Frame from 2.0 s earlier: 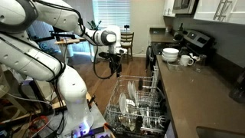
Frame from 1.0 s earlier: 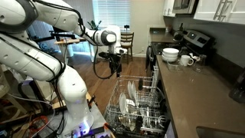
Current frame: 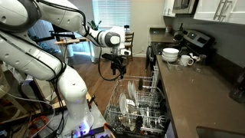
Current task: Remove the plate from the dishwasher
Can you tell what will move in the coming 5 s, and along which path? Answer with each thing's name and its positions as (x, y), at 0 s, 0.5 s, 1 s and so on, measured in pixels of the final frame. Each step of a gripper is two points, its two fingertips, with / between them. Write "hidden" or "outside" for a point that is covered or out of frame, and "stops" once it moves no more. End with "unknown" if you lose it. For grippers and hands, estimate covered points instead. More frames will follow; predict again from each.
gripper: (122, 79)/(115, 75) (122, 80)/(113, 77) (119, 85)/(110, 82) (123, 90)/(113, 87) (126, 93)/(117, 91) (127, 93)/(118, 91) (128, 94)/(118, 93) (126, 97)/(120, 96) (123, 98)/(122, 97) (122, 97)/(122, 97) (123, 94)/(122, 94)

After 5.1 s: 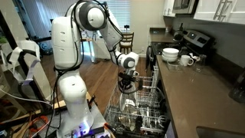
white plate: (122, 101) (122, 94) (126, 83) (127, 77) (135, 78) (142, 76) (149, 75) (152, 74) (154, 74) (157, 76) (161, 79)
gripper: (123, 93)/(122, 93) (122, 86)/(122, 86) (124, 75)/(123, 75) (122, 71)/(122, 71) (130, 72)/(129, 72) (138, 71)/(137, 72) (142, 70)/(141, 70) (145, 70)/(144, 70) (147, 70)/(146, 70) (151, 71)/(150, 72) (154, 74)/(154, 74)

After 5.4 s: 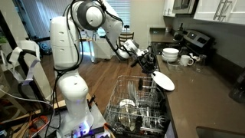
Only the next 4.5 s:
white plate: (163, 81) (165, 81) (168, 81) (171, 82) (175, 83) (175, 84) (178, 85) (184, 86) stops
gripper: (155, 76)/(155, 76) (156, 76)/(155, 76) (163, 77)/(162, 77) (166, 77)/(165, 77) (165, 79)/(164, 79) (167, 80)/(163, 82) (170, 81)/(166, 83) (175, 79)/(169, 82) (170, 77)/(161, 81) (155, 75)/(146, 77)

